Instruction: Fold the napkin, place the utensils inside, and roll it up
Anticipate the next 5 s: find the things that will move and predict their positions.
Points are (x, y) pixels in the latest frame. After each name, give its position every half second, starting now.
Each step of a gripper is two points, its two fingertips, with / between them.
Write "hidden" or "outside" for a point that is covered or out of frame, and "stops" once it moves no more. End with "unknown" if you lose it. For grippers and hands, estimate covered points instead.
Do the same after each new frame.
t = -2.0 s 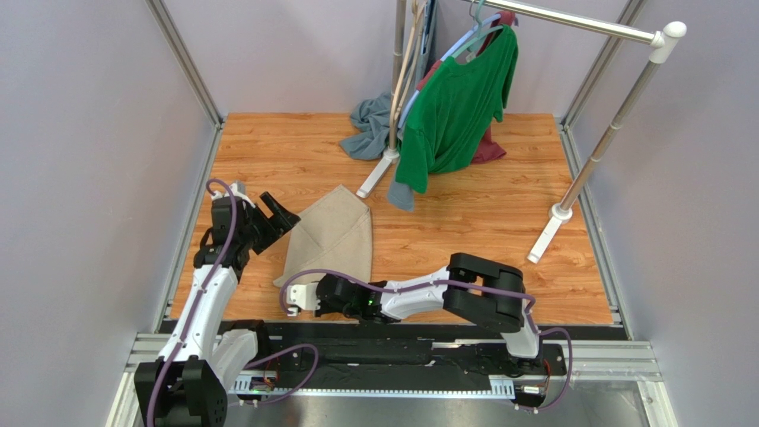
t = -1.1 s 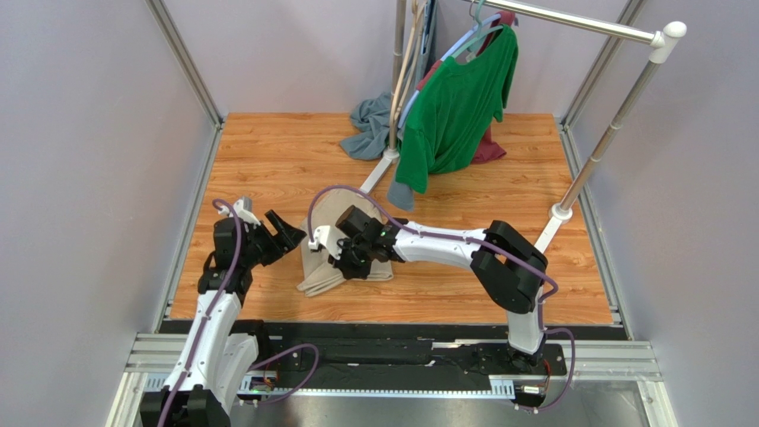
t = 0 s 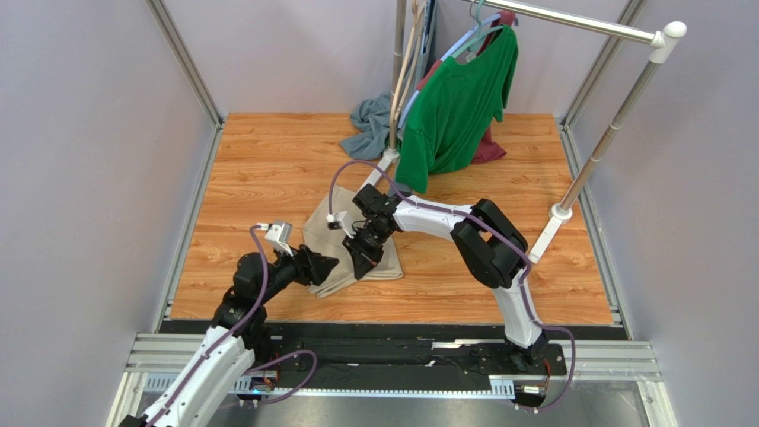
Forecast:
beige cloth napkin: (350, 244) (352, 242) (352, 242) (352, 242) (354, 242) (353, 244) (353, 246) (356, 248) (361, 252) stops
robot's left gripper: (321, 255)/(338, 259) (337, 267)/(354, 275) (342, 267)/(360, 277) (346, 269)/(362, 277) (350, 272)/(362, 278) (357, 276)/(360, 277) (363, 277)/(363, 277) (369, 281)/(369, 281) (381, 281)/(381, 281) stops
robot's right gripper: (358, 276)/(358, 276) (362, 273)/(362, 273) (362, 273)/(362, 273) (362, 273)/(362, 272) (364, 271)/(364, 271) (366, 268)/(366, 267) (370, 255)/(378, 249) (395, 242)/(411, 241) (409, 244)/(427, 252) (406, 246)/(422, 257) (410, 248)/(413, 250)

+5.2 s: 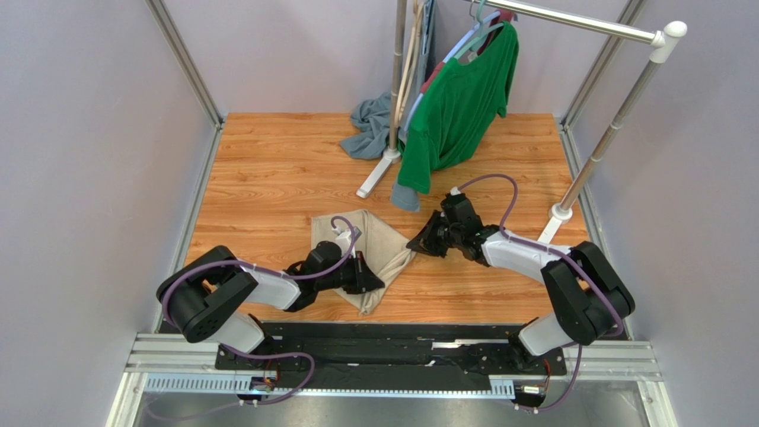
robot's left gripper: (384, 284)/(384, 284) (385, 283)/(385, 283) (386, 285)/(386, 285) (385, 284)/(385, 284) (383, 284)/(383, 284) (374, 282)/(386, 280) (359, 275)/(370, 276) (378, 290)/(388, 292) (372, 292)/(382, 294) (388, 277)/(398, 281) (381, 299)/(390, 303)
robot's right gripper: (408, 245)/(409, 246) (401, 241)/(401, 242) (393, 227)/(405, 233) (399, 256)/(405, 258) (388, 261)/(391, 262) (387, 260)/(390, 260) (384, 257)/(386, 258) stops

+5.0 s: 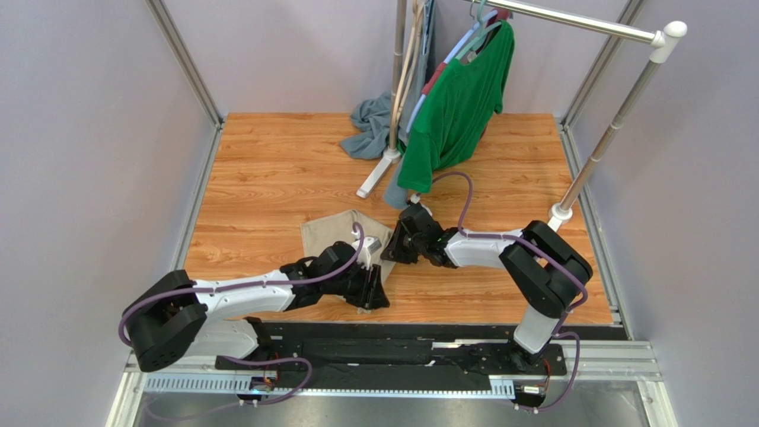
robot's left gripper: (379, 300)/(389, 304) (368, 308)/(377, 311) (367, 308)/(376, 309) (369, 306)/(376, 306) (369, 306)/(375, 306) (369, 305)/(374, 305) (372, 305)/(377, 305) (364, 291)/(379, 294) (378, 278)/(395, 286) (384, 278)/(401, 287) (381, 274)/(396, 281)
robot's right gripper: (383, 255)/(385, 256) (383, 255)/(385, 256) (383, 254)/(385, 255) (379, 252)/(389, 254) (391, 251)/(408, 255) (393, 262)/(406, 266) (386, 257)/(394, 260) stops

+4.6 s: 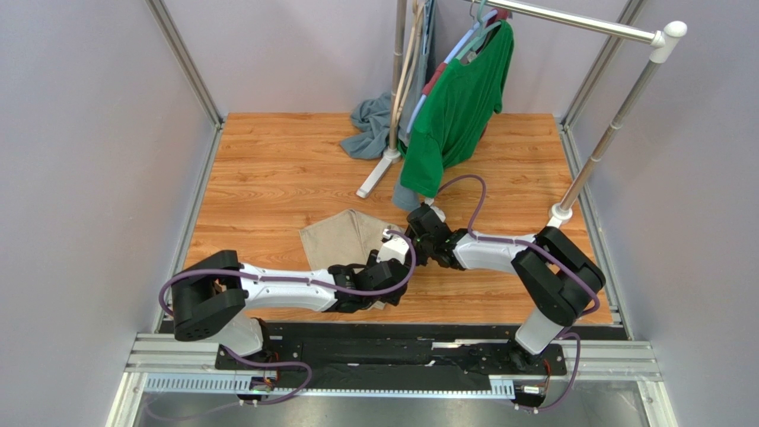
beige cloth napkin: (353, 254) (356, 254) (356, 254) (358, 252) (360, 249) (361, 250) (359, 259) (356, 270) stops
robot's left gripper: (384, 278)/(402, 286) (381, 274)/(396, 280) (386, 270)/(401, 276) (386, 271)/(398, 274) (391, 268)/(395, 269) (389, 270)/(391, 270) (387, 280)/(389, 280) (380, 291)/(382, 291) (370, 294)/(372, 293) (369, 295)/(371, 294) (375, 290)/(377, 289)
robot's right gripper: (394, 255)/(396, 256) (395, 255)/(398, 257) (396, 255)/(398, 257) (397, 255)/(400, 257) (397, 251)/(408, 256) (400, 235)/(415, 241) (403, 243)/(418, 241) (391, 287)/(400, 271) (382, 285)/(386, 265) (373, 242)/(387, 236) (382, 255)/(397, 256)

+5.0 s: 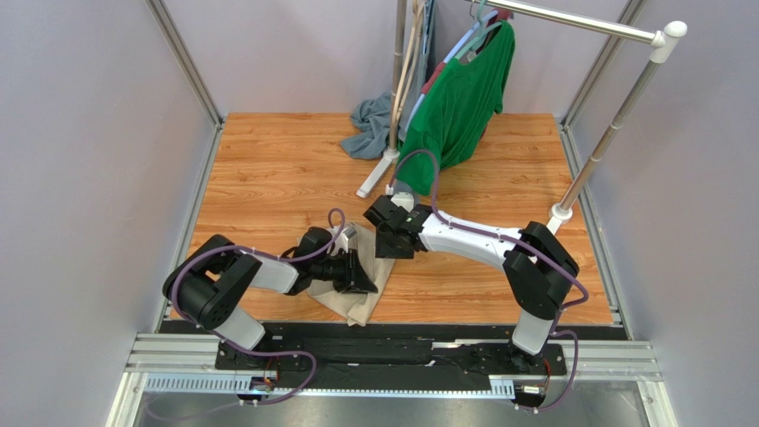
robot's right gripper: (382, 255)/(397, 256) (378, 258)/(396, 259) (389, 255)/(404, 255) (394, 253)/(406, 253) (401, 253)/(404, 253) (404, 254)/(414, 252) (402, 246)/(418, 245) (389, 260)/(404, 263) (388, 262)/(402, 267) (393, 267)/(406, 272) (391, 267)/(403, 272)

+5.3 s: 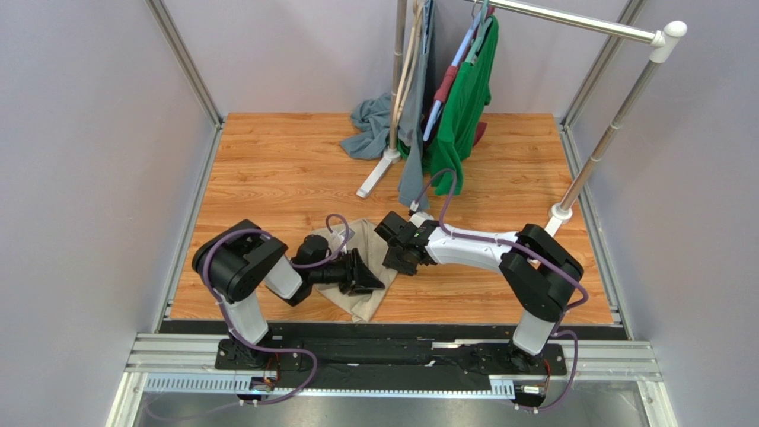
robot's left gripper: (381, 288)/(385, 285) (358, 261)/(372, 263) (358, 288)/(373, 295) (358, 298)/(374, 305) (363, 298)/(381, 304) (369, 304)/(385, 310) (374, 306)/(382, 309) (366, 303)/(385, 307) (368, 290)/(387, 297) (376, 289)/(393, 296) (379, 291)/(397, 297)

